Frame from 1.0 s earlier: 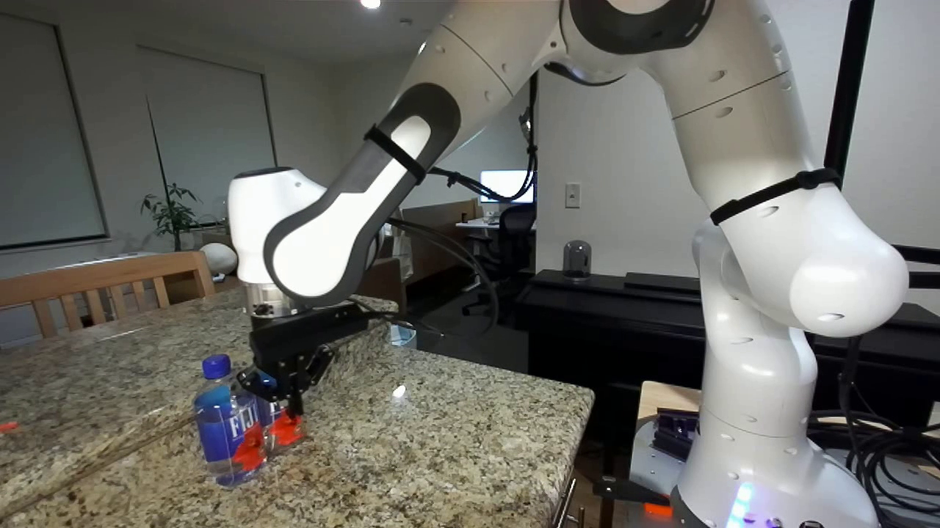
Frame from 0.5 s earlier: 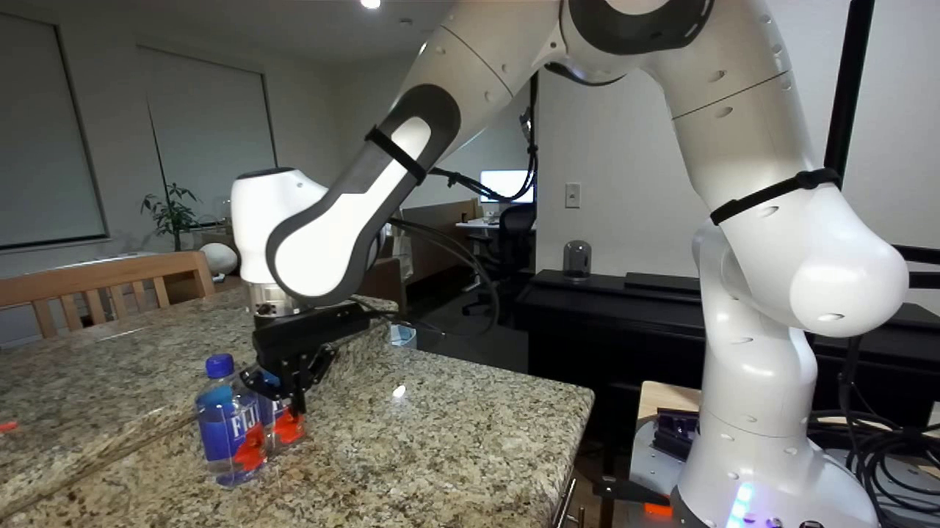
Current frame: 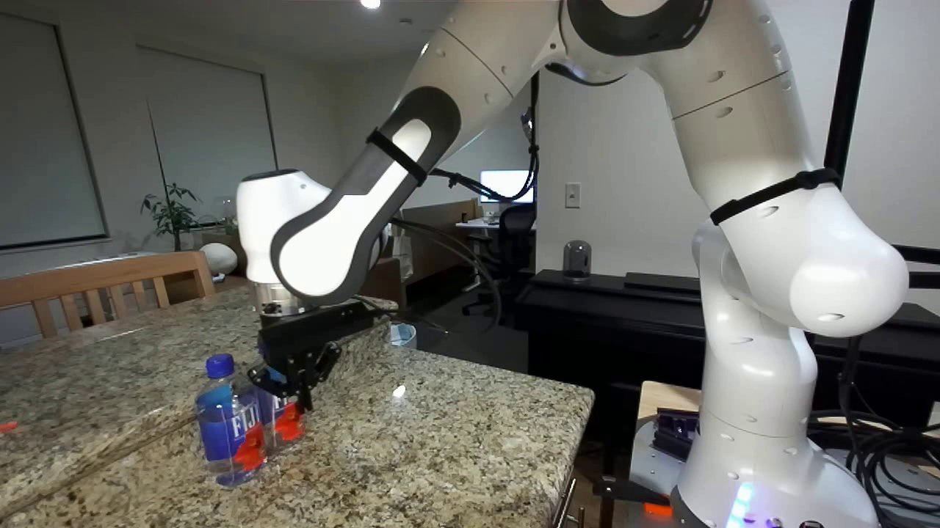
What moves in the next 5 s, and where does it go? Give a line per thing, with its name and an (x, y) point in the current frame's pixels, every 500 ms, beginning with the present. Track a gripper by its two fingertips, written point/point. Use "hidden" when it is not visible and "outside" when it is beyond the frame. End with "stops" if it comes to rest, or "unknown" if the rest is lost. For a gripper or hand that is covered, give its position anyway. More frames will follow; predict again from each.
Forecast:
gripper: (307, 408)/(301, 410) (317, 403)/(311, 406) (321, 395)/(316, 397) (292, 404)/(286, 406) (265, 429)/(258, 432) (248, 443)/(241, 446) (232, 449)/(225, 453) (227, 447)/(220, 451) (220, 403)/(214, 406) (246, 378)/(239, 381) (335, 321)/(330, 324)

